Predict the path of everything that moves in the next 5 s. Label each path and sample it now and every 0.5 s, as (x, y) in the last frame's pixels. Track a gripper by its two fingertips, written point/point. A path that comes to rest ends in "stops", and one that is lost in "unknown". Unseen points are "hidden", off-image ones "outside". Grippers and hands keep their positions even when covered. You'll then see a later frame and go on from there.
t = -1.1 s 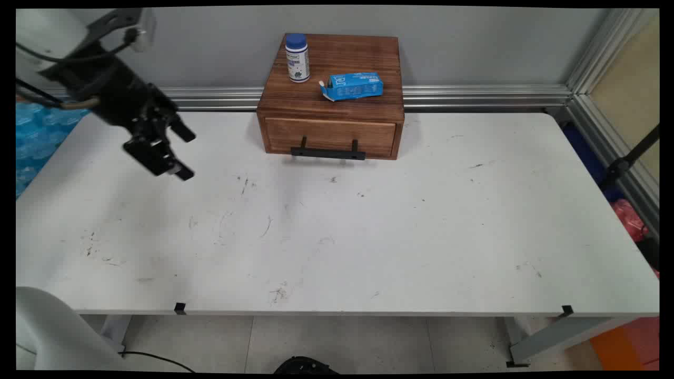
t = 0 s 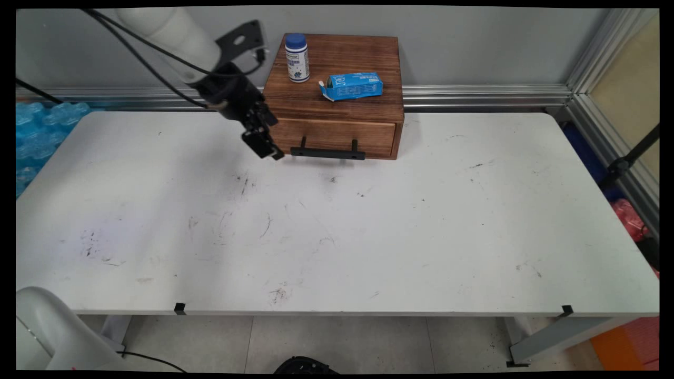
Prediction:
wooden drawer with black handle: (332, 106) (332, 106) (332, 106) (332, 107) (332, 109) (332, 112) (331, 125) (329, 137) (328, 150) (327, 162) (326, 173)
orange snack packet: hidden hidden hidden hidden hidden hidden hidden hidden (313, 130) (312, 142) (311, 152)
black robot gripper: (279, 157)/(274, 122) (305, 162)/(302, 129) (318, 170)/(316, 136) (323, 181)/(324, 147) (324, 190)/(324, 154) (324, 200)/(325, 162) (320, 219)/(323, 179) (317, 237)/(320, 195) (314, 256)/(318, 212) (313, 277)/(317, 229) (313, 295)/(317, 245)

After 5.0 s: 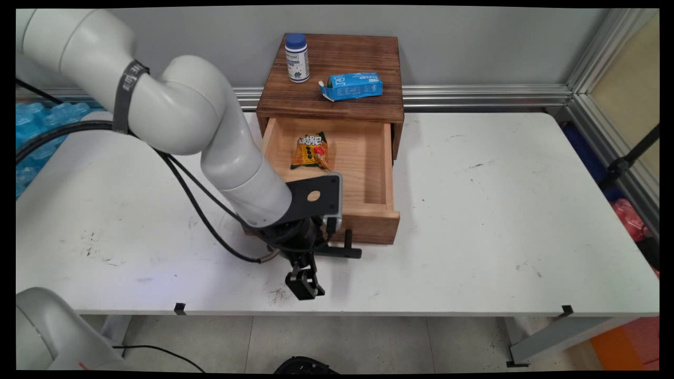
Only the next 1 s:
black robot gripper: (313, 295)/(317, 245) (309, 312)/(314, 259) (309, 320)/(314, 266)

